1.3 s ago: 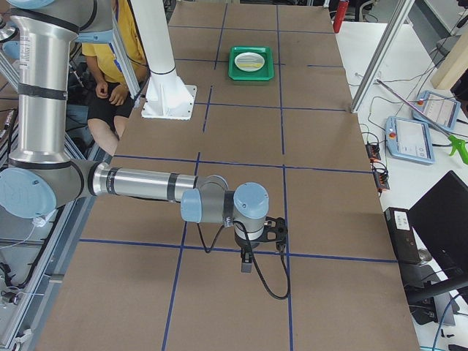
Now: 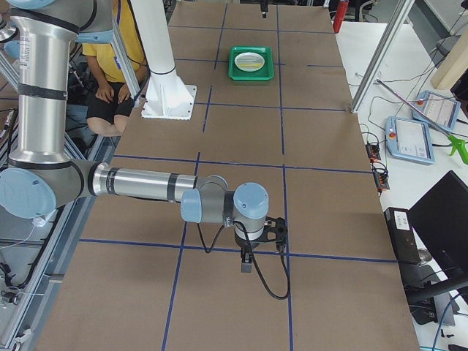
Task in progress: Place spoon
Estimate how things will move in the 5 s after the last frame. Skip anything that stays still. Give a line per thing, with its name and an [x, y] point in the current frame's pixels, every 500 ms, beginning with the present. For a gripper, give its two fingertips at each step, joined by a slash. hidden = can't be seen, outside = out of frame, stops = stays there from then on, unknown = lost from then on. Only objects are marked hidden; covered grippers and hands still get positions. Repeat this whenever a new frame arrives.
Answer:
right gripper: [264, 18]/[264, 15] [260, 39]/[260, 37] [256, 61]/[256, 58] [254, 64]/[254, 61] [252, 66]/[252, 63] [250, 67]/[250, 64] [250, 66]/[250, 64] [250, 66]/[250, 64] [252, 70]/[252, 67] stops

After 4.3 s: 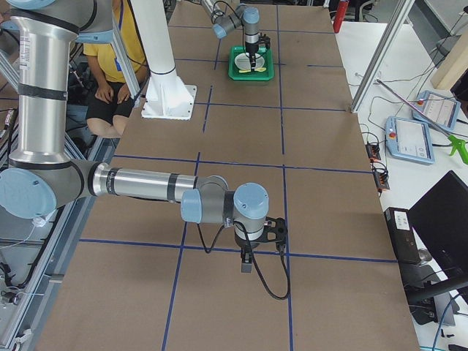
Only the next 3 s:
right gripper: [253, 72]/[253, 69] [253, 72]/[253, 69] [256, 62]/[256, 59] [268, 22]/[268, 19] outside outside outside

